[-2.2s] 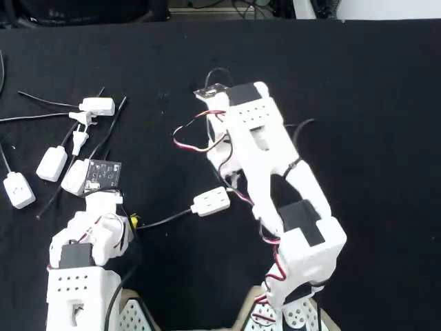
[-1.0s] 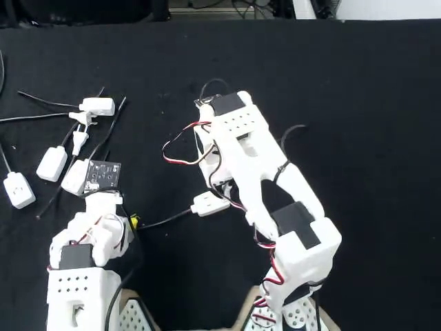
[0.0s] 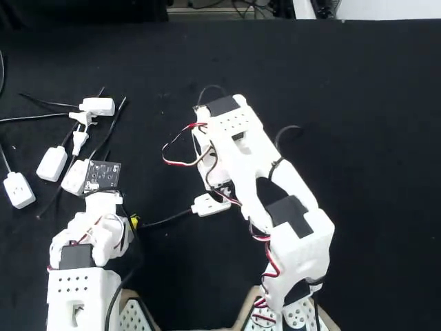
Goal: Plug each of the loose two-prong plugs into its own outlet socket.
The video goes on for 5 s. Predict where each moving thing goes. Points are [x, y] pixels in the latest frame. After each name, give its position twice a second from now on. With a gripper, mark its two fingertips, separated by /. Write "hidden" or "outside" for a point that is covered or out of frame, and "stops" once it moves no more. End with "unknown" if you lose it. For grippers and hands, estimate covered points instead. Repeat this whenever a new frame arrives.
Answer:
white outlet socket with black cord: [210, 203] [210, 203] [210, 203] [210, 203] [209, 203] [207, 204] [207, 205] [207, 205] [207, 205] [210, 202] [253, 175]
white two-prong plug with black cord: [225, 193] [224, 191] [224, 190] [223, 189] [223, 192] [222, 197] [221, 198] [216, 200] hidden hidden hidden
left gripper: [132, 225]/[136, 221] [132, 225]/[136, 221] [132, 225]/[136, 221] [132, 225]/[136, 221] [132, 225]/[136, 221] [132, 225]/[136, 221] [132, 225]/[136, 221] [132, 225]/[136, 221] [121, 221]/[126, 218] [110, 214]/[115, 212] [103, 210]/[108, 208]
right gripper: [220, 194]/[231, 191] [219, 192]/[230, 189] [219, 192]/[230, 188] [218, 191]/[229, 188] [217, 194]/[229, 191] [216, 199]/[228, 195] [216, 200]/[227, 197] [212, 203]/[222, 195] [212, 205]/[217, 194] [214, 205]/[219, 193] [255, 178]/[263, 170]

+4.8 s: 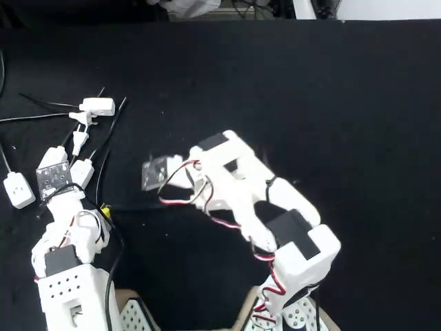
white outlet socket with black cord: [212, 200] [314, 137] [387, 137] [386, 136] [388, 139] hidden hidden hidden [393, 146] stops
left gripper: [103, 210]/[108, 208] [103, 210]/[108, 208] [103, 210]/[108, 208] [103, 210]/[108, 208] [103, 210]/[108, 208] [103, 210]/[108, 208] [103, 210]/[108, 208] [103, 210]/[108, 208] [103, 210]/[108, 208] [95, 206]/[100, 204] [57, 190]/[64, 187]
right gripper: [216, 204]/[220, 192] [314, 139]/[326, 135] [387, 136]/[398, 139] [386, 137]/[399, 139] [386, 139]/[404, 142] [386, 125]/[408, 130] [357, 87]/[382, 92] [305, 101]/[328, 100] [233, 175]/[248, 167] [209, 198]/[214, 194] [207, 199]/[212, 196]

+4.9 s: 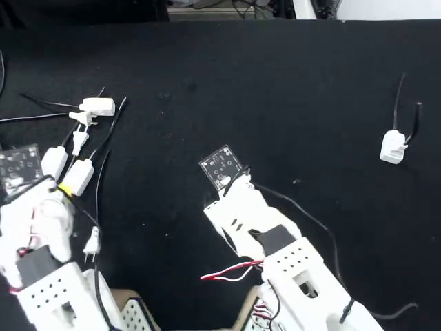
left gripper: [61, 190]/[68, 188] [41, 190]/[50, 184] [20, 190]/[33, 181] [3, 190]/[19, 179] outside outside outside outside outside outside outside

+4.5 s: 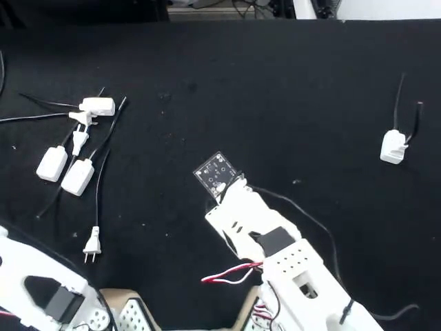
right gripper: [207, 203]/[212, 199] [207, 203]/[212, 199] [207, 203]/[212, 199] [207, 203]/[212, 199] [207, 203]/[212, 199] [207, 203]/[212, 199] [207, 203]/[212, 199] [207, 203]/[212, 199] [209, 202]/[214, 198] [213, 199]/[218, 196] [217, 196]/[222, 193]

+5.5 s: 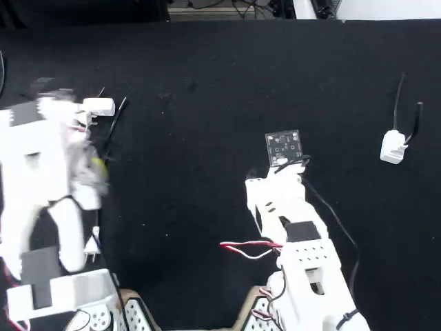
white outlet socket with black cord: [87, 193] [143, 203] [152, 212] [163, 215] [185, 211] [190, 210] [186, 211] [179, 214] [177, 214] [175, 216] [173, 218]
left gripper: [74, 190]/[104, 189] [130, 204]/[159, 209] [121, 195]/[146, 210] [124, 216]/[149, 226] [164, 214]/[179, 213] [177, 198]/[187, 195] [170, 190]/[179, 188] [158, 188]/[166, 186] [172, 165]/[181, 163] [163, 188]/[171, 187] [154, 212]/[162, 212]
right gripper: [250, 172]/[256, 170] [252, 171]/[257, 169] [252, 171]/[257, 169] [252, 171]/[257, 169] [252, 171]/[257, 169] [252, 171]/[257, 169] [255, 170]/[260, 168] [261, 169]/[266, 168] stops

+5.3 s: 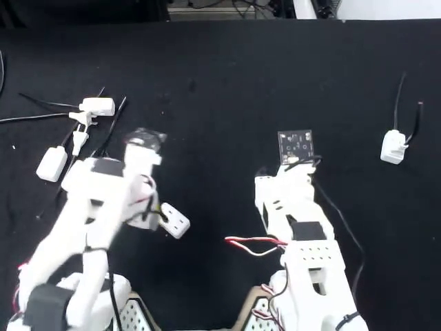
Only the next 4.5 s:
white outlet socket with black cord: [172, 219] [172, 219] [173, 219] [184, 214] [205, 202] stops
white two-prong plug with black cord: hidden [93, 241] [93, 241] [93, 241] [93, 241] [93, 241] [90, 241] [83, 241] stops
left gripper: [148, 226]/[156, 227] [179, 211]/[186, 208] [170, 215]/[178, 212] [176, 228]/[184, 224] [196, 209]/[204, 206] [152, 173]/[167, 167] [104, 195]/[132, 188] [86, 214]/[116, 209] [51, 211]/[80, 208] [64, 244]/[89, 239]
right gripper: [260, 170]/[265, 168] [281, 162]/[287, 161] stops

